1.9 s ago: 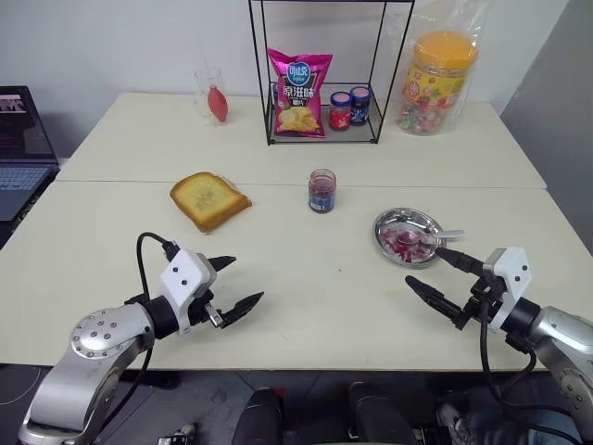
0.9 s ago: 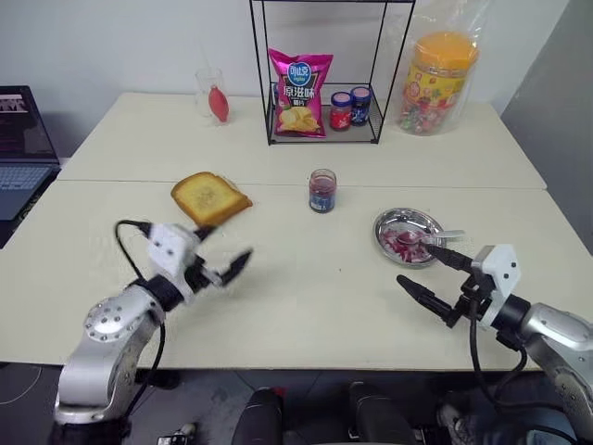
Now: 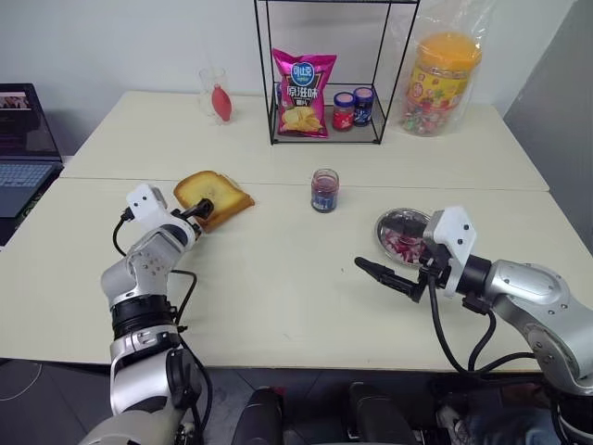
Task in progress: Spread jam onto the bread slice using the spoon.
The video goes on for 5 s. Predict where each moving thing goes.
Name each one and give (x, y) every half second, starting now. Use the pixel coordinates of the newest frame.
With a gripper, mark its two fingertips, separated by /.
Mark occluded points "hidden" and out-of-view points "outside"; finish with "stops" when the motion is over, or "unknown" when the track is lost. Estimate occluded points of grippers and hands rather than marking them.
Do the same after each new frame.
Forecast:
toasted bread slice: (213, 199) (213, 199) (216, 187) (209, 191) (201, 209) (197, 216) (213, 199) (277, 263) (297, 285) (295, 280) (293, 277)
white bread slice: (216, 201) (217, 200) (219, 193) (213, 197) (209, 211) (209, 217) stops
left gripper: (199, 214)/(208, 202) (204, 213)/(209, 203) (206, 202)/(211, 192) (198, 206)/(203, 197) (190, 224)/(196, 215) (184, 229)/(188, 220) (197, 211)/(200, 202) (261, 267)/(264, 260) (280, 289)/(284, 283) (278, 288)/(282, 281) (247, 276)/(264, 278)
right gripper: (355, 260)/(381, 221) (354, 260)/(380, 220) (355, 259)/(380, 219) (358, 258)/(382, 219) (359, 258)/(384, 219) (359, 260)/(383, 219) (360, 262)/(383, 221) (374, 296)/(392, 253) (377, 320)/(393, 274) stops

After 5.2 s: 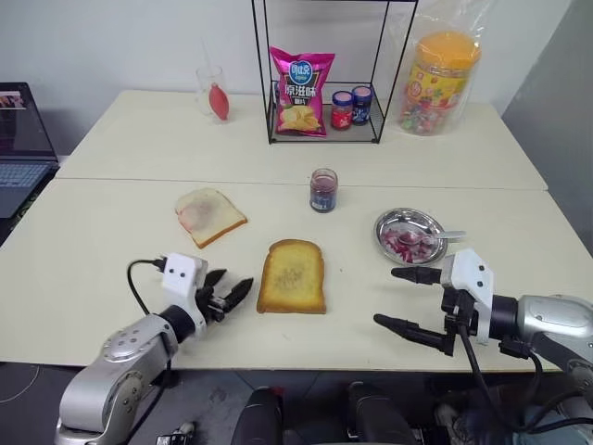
white bread slice: (209, 217) (206, 218) (204, 219) (200, 220) stops
metal spoon: (429, 236) (427, 236) (426, 235) (422, 232) (421, 231) (421, 226) (398, 196) (359, 151) (335, 152) (319, 170) (314, 176)
left gripper: (227, 270)/(253, 278) (314, 238)/(326, 286) (337, 249)/(343, 303) (339, 255)/(345, 309) (338, 255)/(345, 308) (330, 243)/(341, 294) (296, 222)/(315, 264) (249, 198)/(278, 228) (236, 191)/(269, 216) stops
right gripper: (373, 317)/(391, 271) (448, 237)/(483, 236) (456, 221)/(464, 233) (439, 212)/(444, 227) (436, 212)/(439, 226) (440, 208)/(441, 219) (415, 171)/(416, 181) (370, 115)/(372, 125) (338, 121)/(341, 130) (314, 145)/(319, 153) (309, 153)/(314, 160)

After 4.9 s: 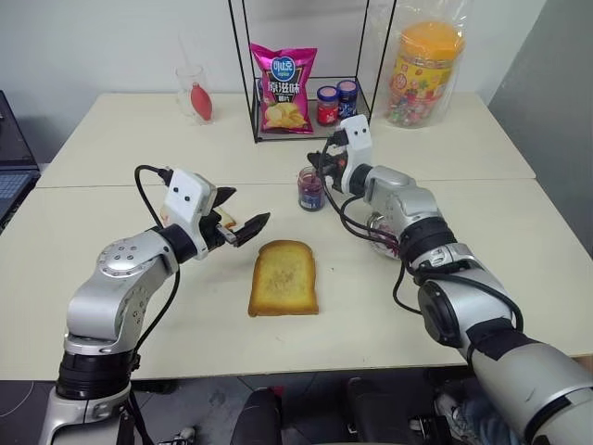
metal spoon: (314, 177) (313, 172) (315, 163) (317, 162) (320, 161) (322, 161) (325, 160) (328, 157) (325, 151) (306, 174) (289, 222)
left gripper: (236, 189)/(271, 213) (239, 188)/(273, 211) (239, 183)/(273, 206) (239, 181)/(273, 204) (239, 180)/(273, 203) (241, 180)/(275, 203) (242, 180)/(276, 203) (244, 179)/(278, 202) (243, 179)/(276, 202) (222, 220)/(253, 250) (211, 264)/(238, 299)
right gripper: (309, 154)/(313, 161) (311, 149)/(315, 157) (317, 139)/(321, 147) (321, 138)/(325, 147) (325, 137)/(330, 147) (330, 136)/(333, 145) (334, 136)/(337, 144) (340, 133)/(342, 142) (342, 127)/(344, 136) (319, 140)/(322, 149) (290, 191)/(294, 199)

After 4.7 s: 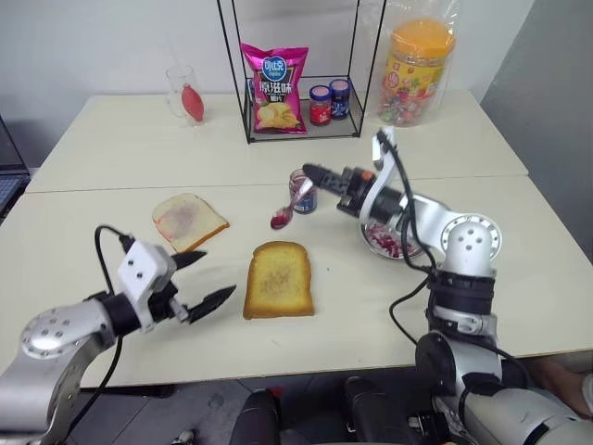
metal spoon: (296, 201) (284, 236) (282, 247) (283, 233) (282, 246) (298, 247) (292, 245) (292, 258) (298, 261) (303, 261) (336, 239)
left gripper: (207, 252)/(236, 286) (214, 273)/(240, 309) (221, 281)/(246, 319) (225, 270)/(251, 306) (225, 274)/(250, 311) (225, 277)/(249, 315) (225, 276)/(249, 314) (225, 278)/(249, 317) (226, 281)/(250, 319) (228, 277)/(252, 316) (251, 257)/(274, 299)
right gripper: (304, 166)/(307, 175) (281, 207)/(285, 214) (269, 227)/(274, 232) (272, 209)/(277, 214) (282, 218)/(286, 224) (305, 219)/(308, 227) (301, 216)/(304, 223) (302, 230)/(305, 238) (309, 232)/(312, 240) (314, 232)/(318, 240) (348, 212)/(351, 221)

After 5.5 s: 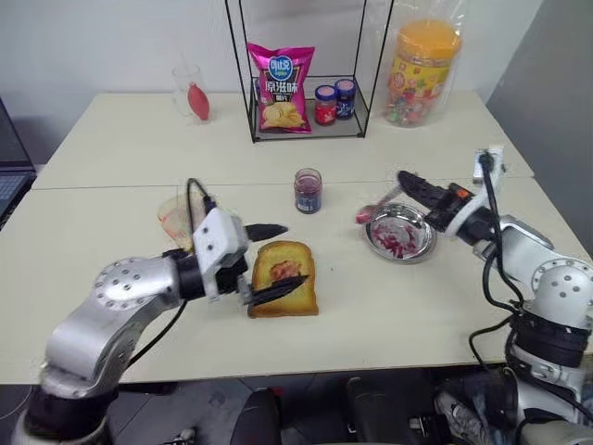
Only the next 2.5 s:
metal spoon: (383, 201) (430, 214) (434, 224) (428, 230) (418, 233) (418, 232)
left gripper: (288, 228)/(309, 275) (343, 225)/(360, 274) (355, 224)/(372, 272) (361, 221)/(379, 268) (343, 212)/(363, 258) (242, 203)/(267, 241)
right gripper: (399, 172)/(401, 184) (447, 194)/(449, 205) (443, 203)/(446, 216) (435, 207)/(444, 219) (442, 197)/(472, 200) (429, 202)/(462, 187)

